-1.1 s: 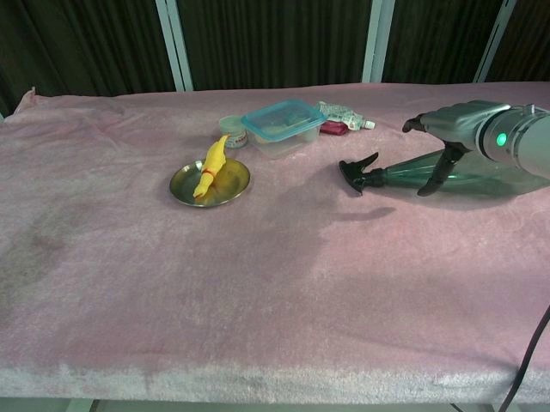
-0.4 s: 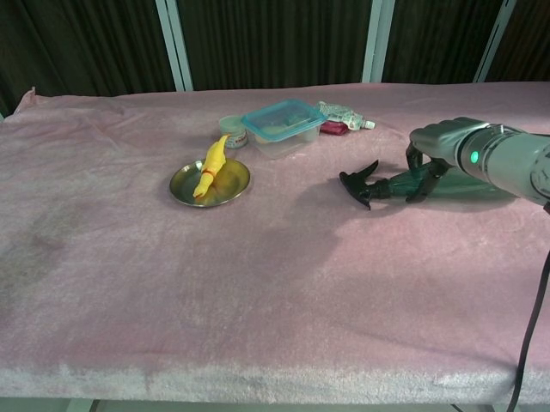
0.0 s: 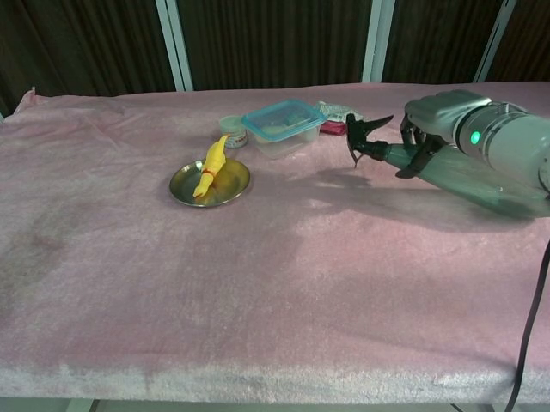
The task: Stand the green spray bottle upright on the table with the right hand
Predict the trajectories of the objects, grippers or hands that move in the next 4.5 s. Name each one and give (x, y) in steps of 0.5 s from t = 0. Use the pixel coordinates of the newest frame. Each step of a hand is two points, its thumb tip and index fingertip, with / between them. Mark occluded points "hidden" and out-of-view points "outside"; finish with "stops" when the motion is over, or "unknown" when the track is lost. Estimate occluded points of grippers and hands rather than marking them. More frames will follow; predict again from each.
green spray bottle: (460, 173) (411, 118) (399, 105) (398, 111) (400, 112) (398, 112) (406, 114) (403, 113) (385, 113) (382, 112)
five-fingered robot hand: (398, 175)/(406, 145) (365, 89)/(378, 57) (391, 56)/(414, 36) (394, 63)/(418, 43) (392, 80)/(418, 51) (391, 92)/(418, 54) (402, 108)/(429, 63) (403, 111)/(425, 55) (399, 118)/(409, 48) (463, 143)/(459, 61)

